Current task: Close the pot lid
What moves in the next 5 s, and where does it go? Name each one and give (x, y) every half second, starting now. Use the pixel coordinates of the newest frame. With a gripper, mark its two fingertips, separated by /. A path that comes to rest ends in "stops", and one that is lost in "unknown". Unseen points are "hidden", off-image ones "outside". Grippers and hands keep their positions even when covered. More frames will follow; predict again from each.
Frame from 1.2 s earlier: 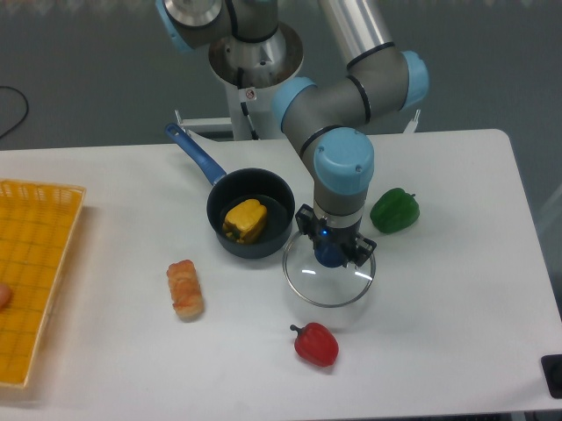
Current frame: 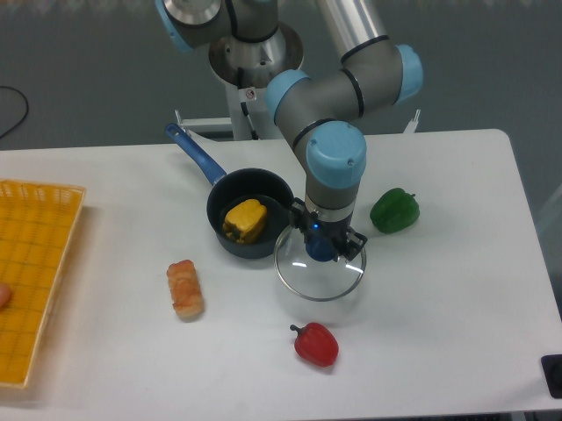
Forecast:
glass pot lid with blue knob: (320, 261) (295, 250) (275, 238) (261, 226) (248, 214) (245, 207) (245, 203) (243, 202) (243, 202) (247, 201) (250, 201)
gripper: (333, 254)/(315, 244) (307, 245)/(290, 234) (286, 230)/(269, 218) (259, 215)/(244, 202) (251, 209)/(237, 196) (254, 203)/(240, 189) (253, 200)/(240, 187) (252, 199)/(239, 186) (251, 200)/(238, 186) (257, 199)/(244, 185) (259, 199)/(246, 185)

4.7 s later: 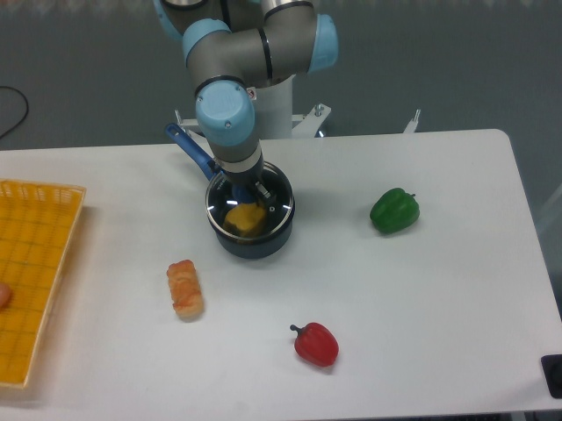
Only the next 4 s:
gripper: (258, 199)/(245, 185) (259, 200)/(245, 186) (258, 201)/(245, 187) (259, 202)/(245, 187) (259, 203)/(244, 188) (267, 209)/(239, 179) (269, 211)/(240, 180) (310, 218)/(274, 189) (375, 222)/(337, 192)

